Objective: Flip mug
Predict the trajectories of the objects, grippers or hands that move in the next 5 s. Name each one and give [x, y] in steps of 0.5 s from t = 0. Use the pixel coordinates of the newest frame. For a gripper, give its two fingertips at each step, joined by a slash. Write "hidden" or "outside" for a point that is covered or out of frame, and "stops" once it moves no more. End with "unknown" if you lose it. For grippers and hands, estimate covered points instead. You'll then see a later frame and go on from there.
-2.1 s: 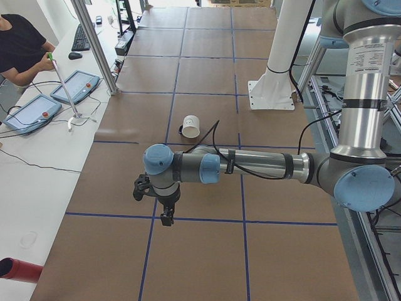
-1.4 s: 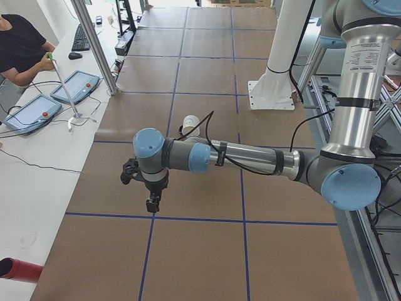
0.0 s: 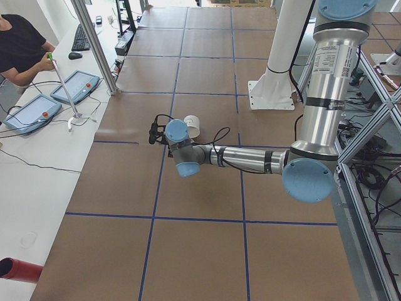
black robot gripper: [169, 157]/[175, 154] [179, 148]/[182, 144] [188, 140]/[189, 135] [190, 139]/[190, 134] [191, 135]/[191, 131] [192, 131]/[192, 129] [192, 128]/[192, 127] [192, 125]/[192, 123] [190, 117]/[191, 115] [188, 109]/[188, 108] [186, 100]/[186, 98]

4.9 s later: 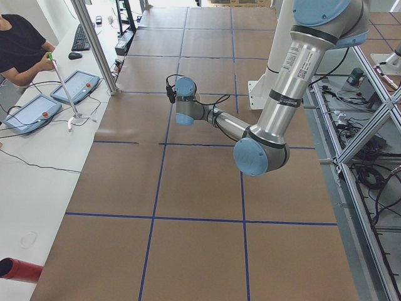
white mug with black handle: hidden [185, 85] [186, 84] [187, 82] [187, 80] [189, 80] [192, 82] [196, 85] [198, 87] stops
black robot gripper: [186, 103]/[187, 101] [184, 85]/[185, 84] [186, 78]/[187, 76] [189, 75]/[190, 74] [191, 74]/[192, 72] [192, 74]/[194, 73] [196, 76]/[197, 75] [199, 79]/[201, 77] [200, 79]/[203, 77] [197, 77]/[201, 72] [193, 74]/[200, 67]

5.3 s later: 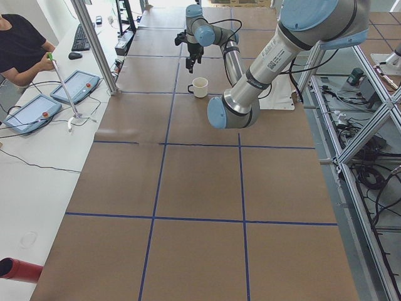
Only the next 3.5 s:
black robot gripper: [190, 73]/[199, 63] [174, 91]/[178, 84] [158, 109]/[156, 105] [158, 147]/[157, 143] [161, 190]/[162, 186] [165, 229]/[167, 225] stops

